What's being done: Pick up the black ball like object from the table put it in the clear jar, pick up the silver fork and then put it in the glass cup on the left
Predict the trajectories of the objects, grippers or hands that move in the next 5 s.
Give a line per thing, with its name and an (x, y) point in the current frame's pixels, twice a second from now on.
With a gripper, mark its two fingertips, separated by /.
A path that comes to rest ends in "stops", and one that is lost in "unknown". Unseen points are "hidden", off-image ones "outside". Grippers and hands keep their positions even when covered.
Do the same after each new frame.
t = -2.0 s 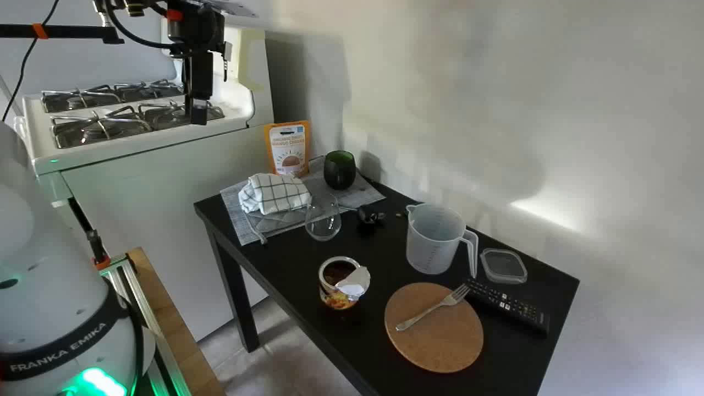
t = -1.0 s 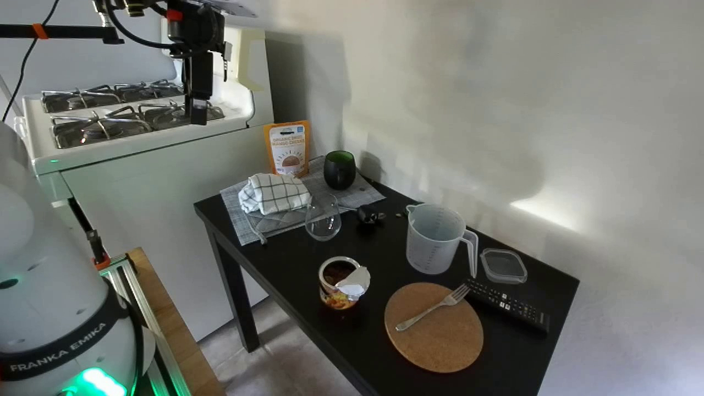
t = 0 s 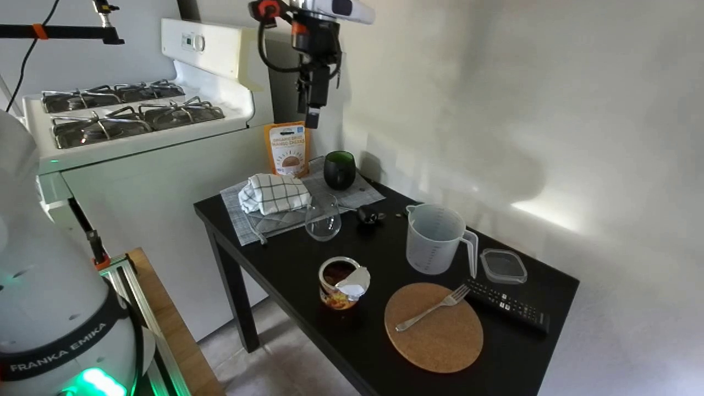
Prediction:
black ball-like object: (367, 217) (367, 217) (367, 217) (367, 217) (367, 217) (367, 217) (363, 206) (378, 178) (412, 159) (431, 170) (433, 195)
gripper: (311, 127)/(302, 114) (341, 154)/(336, 138) (368, 161)/(364, 141) (370, 203)/(367, 181) (372, 220)/(369, 199) (373, 224)/(370, 207) (366, 218)/(365, 208) (381, 188)/(379, 177) (418, 167)/(419, 152) (437, 181)/(441, 166) (445, 192)/(451, 177)

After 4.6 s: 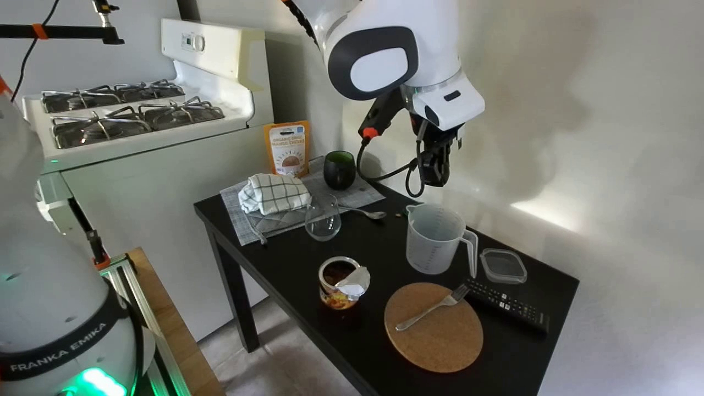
black ball-like object: (435, 173) (433, 201) (431, 229) (430, 255) (430, 255) (430, 255) (430, 255) (430, 255) (430, 255) (430, 255) hidden
gripper: (438, 184)/(443, 169) (446, 193)/(452, 179) (441, 197)/(453, 172) (396, 199)/(410, 175) (346, 203)/(356, 183) (353, 214)/(355, 191) (381, 245)/(366, 211) (392, 252)/(373, 219) (434, 287)/(412, 251) (441, 294)/(415, 259) (450, 316)/(421, 280)

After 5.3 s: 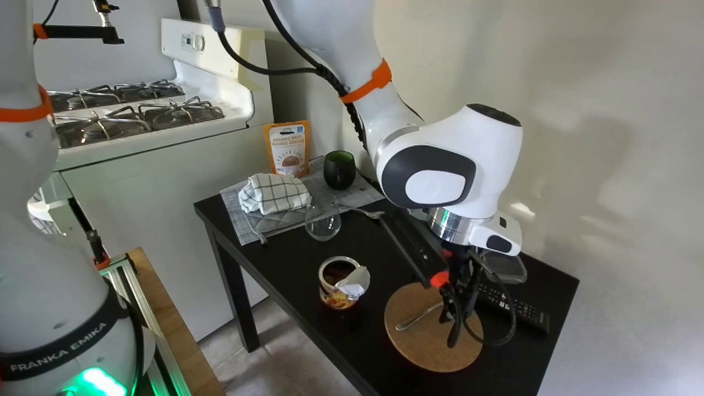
silver fork: (435, 307) (435, 307) (435, 307) (435, 309) (434, 310) (427, 303) (413, 253) (373, 213) (346, 202) (334, 190) (326, 171)
gripper: (444, 320)/(417, 282) (445, 317)/(419, 281) (450, 316)/(430, 289) (448, 314)/(439, 302) (444, 313)/(442, 309) (433, 302)/(431, 299) (422, 248)/(419, 246) (385, 192)/(382, 191) (349, 205)/(346, 203) (341, 187)/(338, 186) (330, 159)/(327, 159)

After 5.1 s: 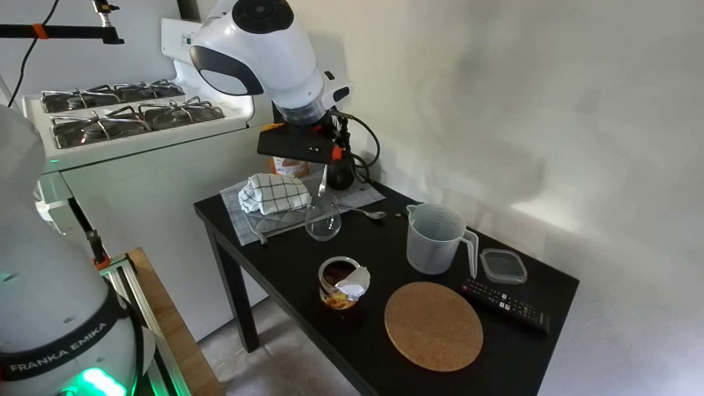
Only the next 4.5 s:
silver fork: (326, 168) (326, 171) (324, 184) (321, 200) (320, 207) (324, 211) (329, 211) stops
gripper: (330, 157)/(327, 156) (331, 156)/(328, 156) (329, 171)/(326, 170) (327, 186)/(324, 186) (325, 196)/(322, 195) (329, 201)/(326, 200) (334, 205)/(319, 201) (334, 199)/(313, 195) (327, 191)/(325, 191) (327, 181)/(326, 180)

